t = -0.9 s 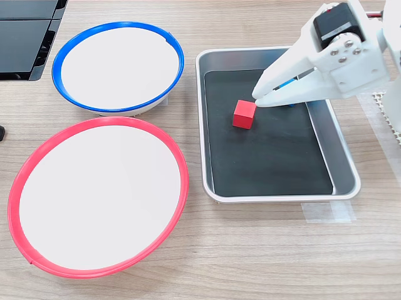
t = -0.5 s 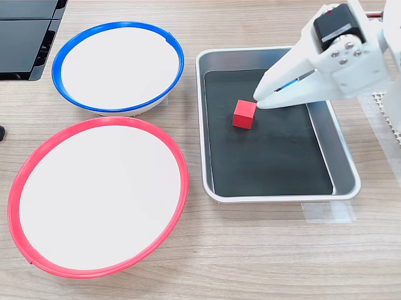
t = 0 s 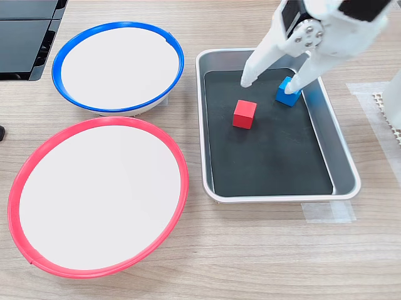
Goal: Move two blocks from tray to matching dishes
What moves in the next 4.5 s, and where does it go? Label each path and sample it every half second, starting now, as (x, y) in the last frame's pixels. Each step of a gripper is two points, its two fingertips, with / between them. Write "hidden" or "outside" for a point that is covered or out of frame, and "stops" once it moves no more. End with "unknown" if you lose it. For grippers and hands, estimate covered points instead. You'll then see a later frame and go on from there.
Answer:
red cube: (244, 114) (247, 115) (159, 118) (104, 207) (98, 189) stops
blue cube: (289, 91) (289, 91) (289, 91) (289, 91) (289, 91) (231, 78) (172, 65) (120, 66) (119, 79) (126, 73)
white robot gripper: (244, 86)/(287, 92) (234, 109)/(267, 109) (143, 108)/(179, 112) (83, 182)/(129, 182) (297, 69)/(307, 68) (231, 61)/(248, 64) (165, 53)/(188, 60) (104, 51)/(140, 60) (148, 46)/(171, 55) (225, 69)/(228, 78)

